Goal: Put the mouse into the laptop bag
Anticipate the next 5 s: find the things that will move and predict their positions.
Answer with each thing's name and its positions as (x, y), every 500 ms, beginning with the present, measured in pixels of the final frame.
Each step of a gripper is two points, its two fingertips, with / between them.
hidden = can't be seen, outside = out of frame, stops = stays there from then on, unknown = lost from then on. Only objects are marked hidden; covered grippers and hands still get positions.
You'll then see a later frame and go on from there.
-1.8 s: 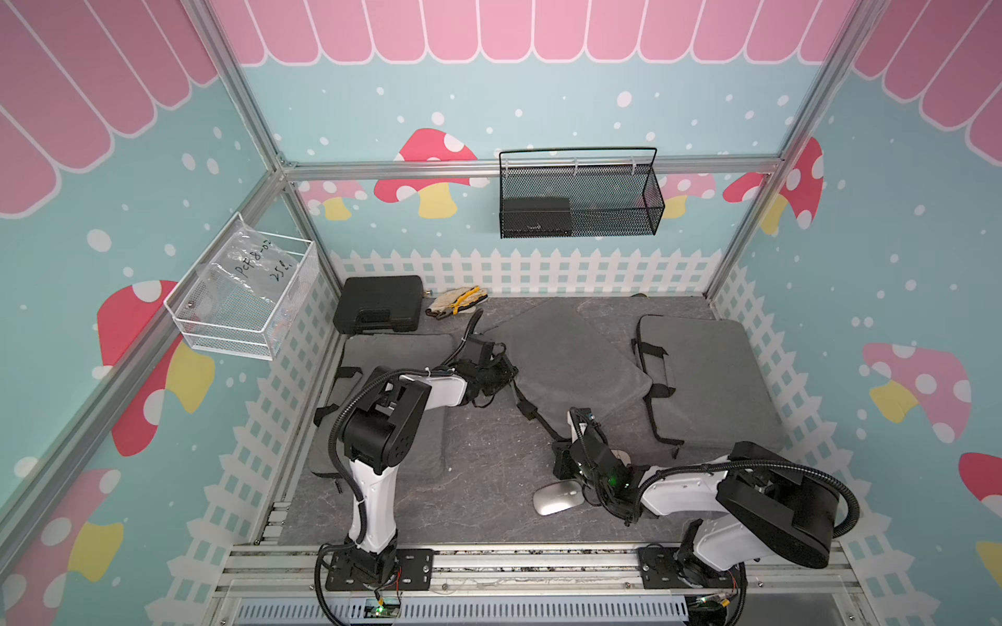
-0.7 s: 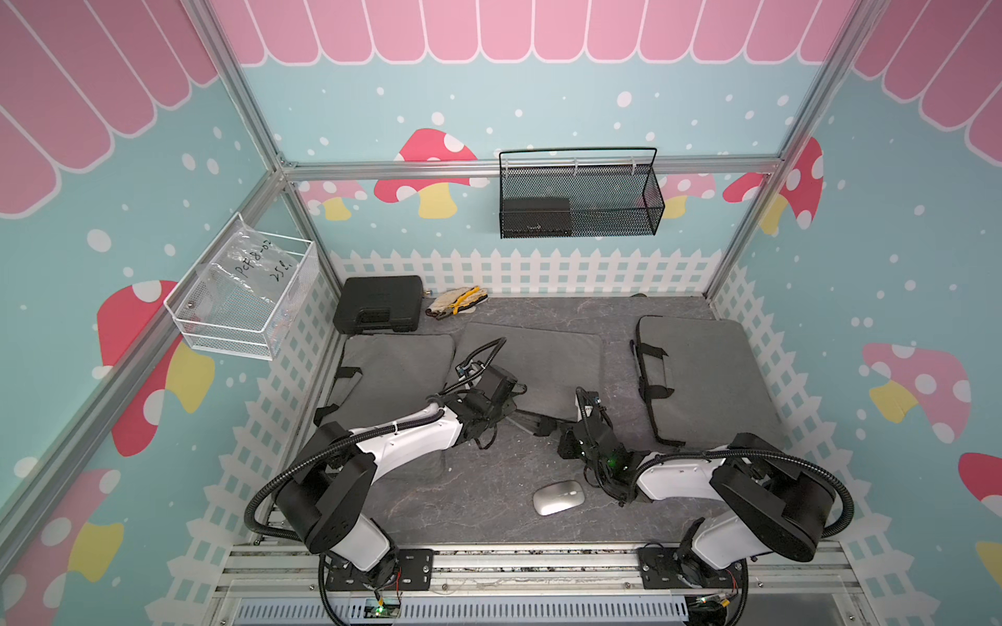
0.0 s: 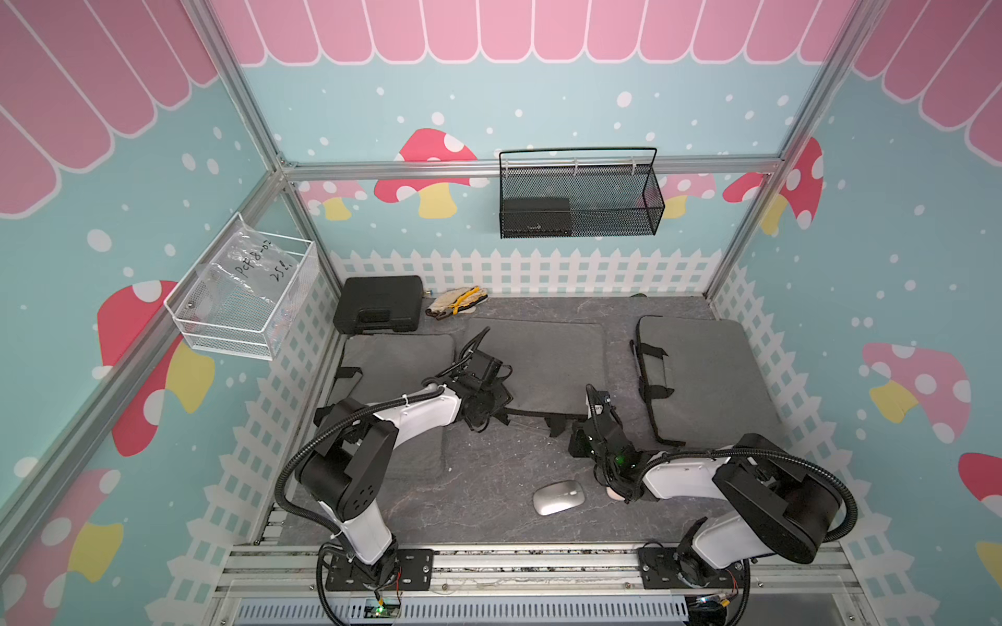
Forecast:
robot's left gripper: (490, 411)/(508, 396) (506, 436)/(525, 421) (526, 428)/(526, 428) (507, 407)/(522, 394) (452, 411)/(469, 394) (475, 404)/(478, 400) (491, 407)/(492, 407) (479, 422)/(496, 411) (466, 411)/(484, 395) (491, 401)/(494, 398) (498, 418)/(499, 418)
robot's right gripper: (575, 426)/(575, 426) (567, 428)/(568, 428) (563, 428)/(563, 428) (563, 426)/(564, 426) (577, 414)/(577, 414) (577, 415)/(577, 415) (533, 420)/(533, 420) (525, 416)/(525, 416) (554, 411)/(554, 411) (558, 414)/(558, 414) (543, 435)/(543, 435)

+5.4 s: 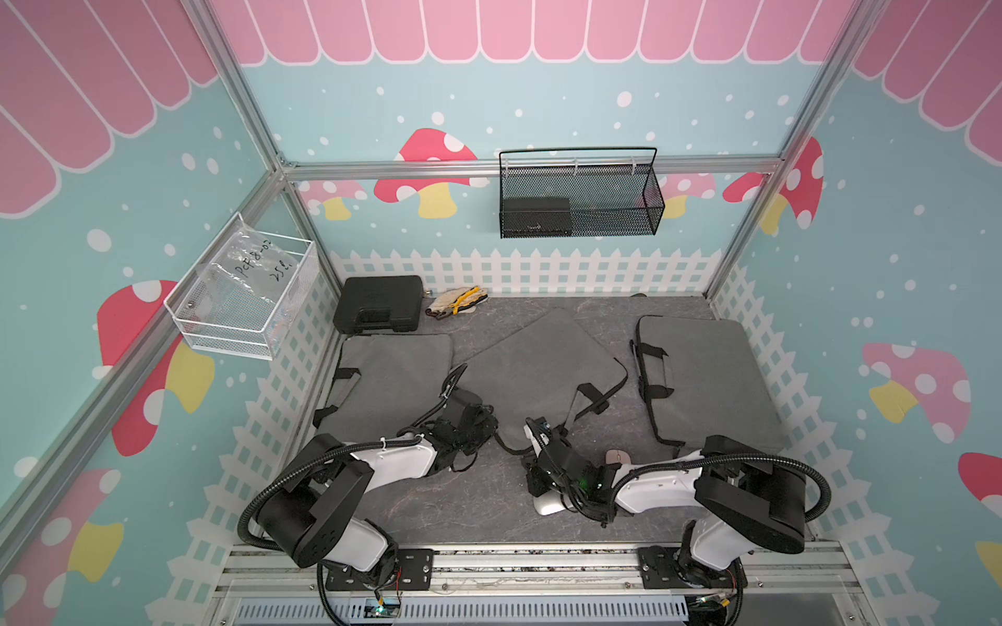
grey laptop bag: (542, 379) (531, 389) (532, 389) (536, 385) (538, 385) (537, 384) (535, 383) (538, 378) (541, 376) (519, 381) (506, 384)
robot's left gripper: (495, 423)/(496, 422) (493, 444)/(493, 443) (471, 457)/(488, 439) (465, 447)/(482, 427) (488, 429)/(488, 429) (481, 428)/(481, 428) (475, 431)/(477, 429) (468, 435)/(485, 417) (488, 415)/(492, 410) (480, 427)/(480, 426) (469, 439)/(470, 439)
robot's right gripper: (523, 462)/(523, 462) (513, 477)/(513, 477) (532, 472)/(532, 472) (544, 466)/(544, 466) (547, 466)/(547, 466) (519, 470)/(519, 470) (528, 456)/(528, 456) (544, 453)/(544, 453) (547, 454)/(547, 454) (542, 454)/(542, 454) (533, 451)/(533, 451)

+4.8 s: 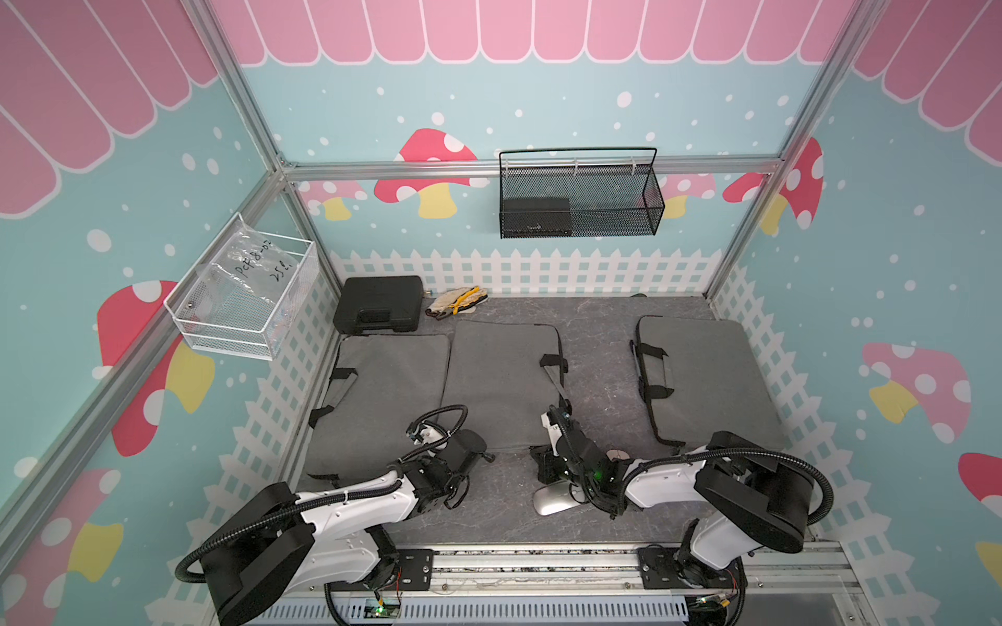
silver mouse: (557, 498) (557, 498) (557, 498) (550, 503) (545, 511) (540, 516) hidden (543, 502) (572, 458) (619, 429) (616, 429)
robot's left gripper: (467, 439)/(467, 438) (472, 445)/(481, 433) (463, 433)/(482, 413) (439, 436)/(457, 413) (431, 441)/(449, 417) (430, 442)/(448, 418) (432, 442)/(449, 418) (439, 441)/(458, 418) (497, 409)/(524, 398) (562, 378)/(591, 376) (557, 384)/(580, 381)
robot's right gripper: (533, 451)/(533, 451) (519, 460)/(533, 455) (541, 474)/(568, 462) (537, 498)/(560, 482) (537, 523)/(557, 503) (521, 520)/(541, 498) (523, 529)/(544, 506) (526, 524)/(544, 506) (561, 451)/(582, 443) (607, 427)/(629, 427) (604, 430)/(625, 428)

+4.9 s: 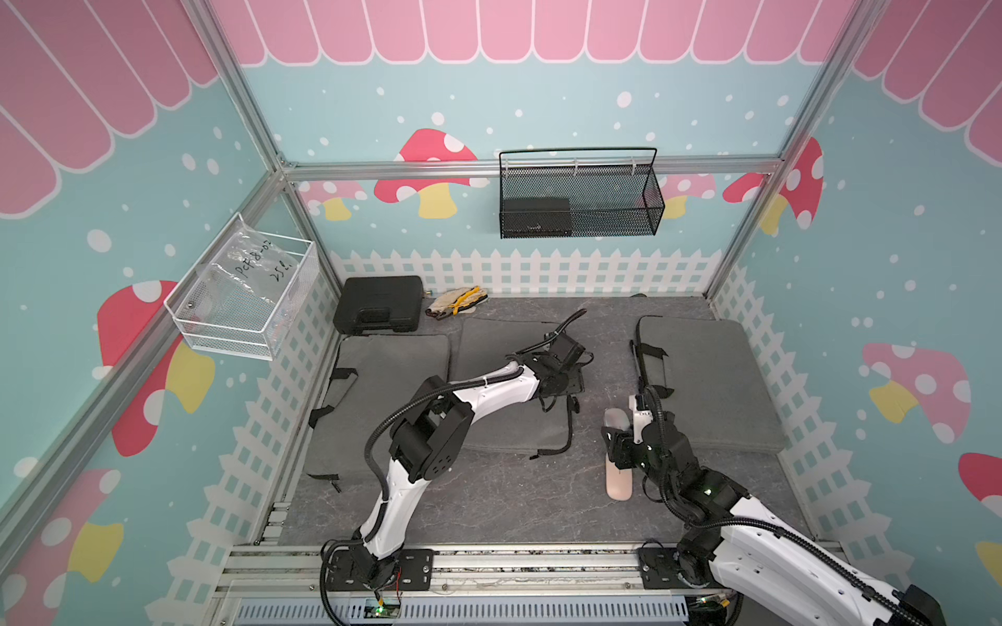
silver mouse: (617, 429) (613, 429) (597, 403) hidden hidden hidden hidden hidden hidden hidden hidden
robot's left gripper: (556, 384)/(579, 381) (567, 378)/(567, 378) (557, 354)/(557, 354) (552, 349)/(552, 349) (554, 353)/(554, 353) (553, 353)/(553, 353) (545, 361)/(545, 361) (532, 370)/(532, 370) (524, 377)/(538, 370) (475, 424)/(495, 409) (456, 446)/(469, 424)
robot's right gripper: (604, 429)/(626, 428) (603, 431)/(624, 430) (585, 419)/(605, 418) (562, 367)/(580, 368) (548, 345)/(564, 348) (542, 344)/(557, 348) (544, 354)/(560, 357) (571, 367)/(591, 369) (578, 413)/(600, 410) (560, 445)/(580, 438) (538, 471)/(556, 462)

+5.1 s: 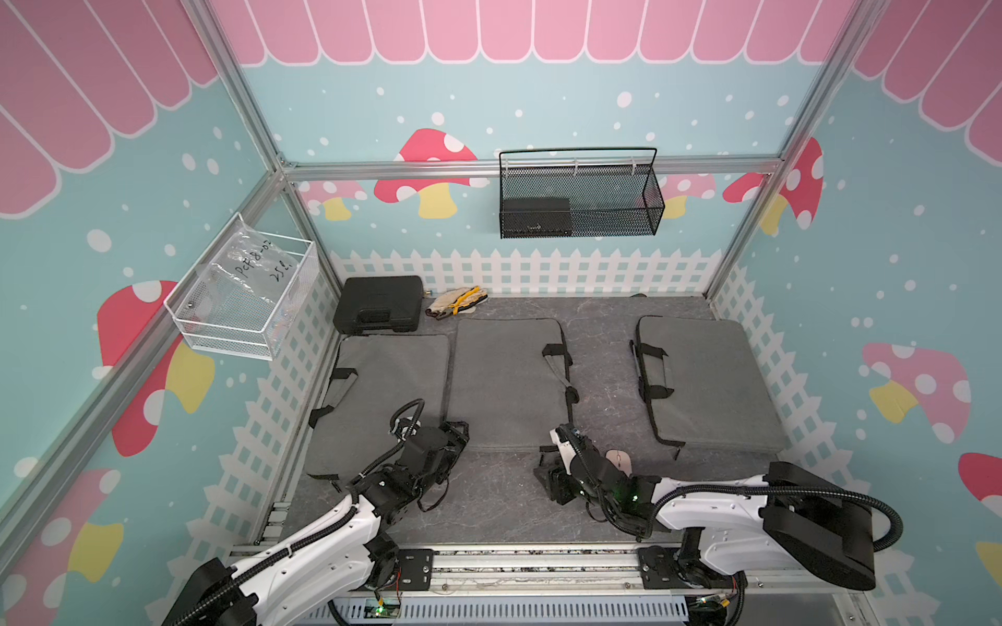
grey laptop bag: (507, 382) (507, 382) (507, 382) (507, 382) (510, 382) (526, 383) (532, 382) (541, 378) stops
robot's left gripper: (454, 448)/(466, 425) (455, 453)/(467, 429) (463, 457)/(475, 432) (473, 455)/(484, 432) (483, 451)/(496, 428) (502, 434)/(502, 434) (505, 433)/(506, 432) (506, 424)/(506, 423) (501, 416)/(509, 407) (514, 442)/(529, 427) (507, 448)/(520, 431)
robot's right gripper: (536, 471)/(554, 463) (531, 476)/(550, 468) (523, 467)/(541, 460) (526, 457)/(542, 453) (535, 458)/(536, 458) (542, 469)/(542, 468) (573, 459)/(574, 459) (579, 456)/(579, 456) (566, 462)/(566, 462) (535, 453)/(536, 453) (517, 458)/(517, 458)

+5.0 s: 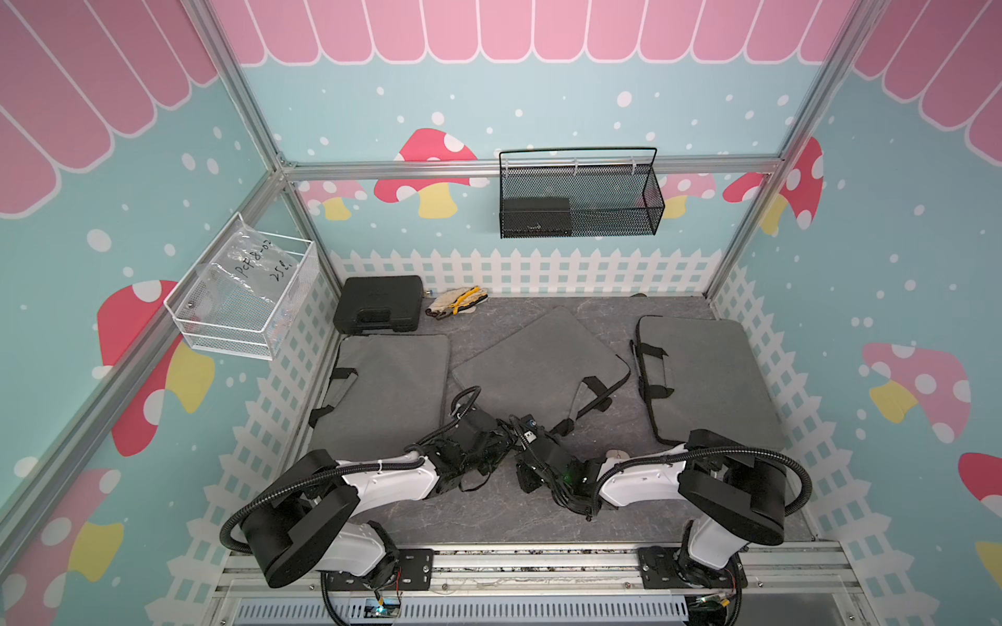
grey laptop bag: (542, 376) (541, 377) (541, 377) (533, 383) (526, 385) (524, 385) (527, 388) (521, 388) (520, 390) (520, 390) (531, 387)
robot's left gripper: (507, 448)/(520, 431) (519, 439)/(519, 438) (514, 436)/(514, 436) (494, 439)/(495, 438) (474, 432)/(474, 431) (464, 413)/(465, 412) (440, 395)/(459, 374) (481, 424)/(503, 407) (515, 449)/(534, 435) (527, 454)/(543, 438) (554, 439)/(556, 435)
robot's right gripper: (517, 458)/(517, 458) (517, 460)/(518, 460) (542, 452)/(542, 452) (567, 440)/(567, 440) (582, 437)/(582, 437) (592, 437)/(592, 437) (584, 446)/(584, 445) (557, 458)/(557, 458) (544, 464)/(544, 464) (543, 467)/(543, 467) (553, 466)/(553, 466)

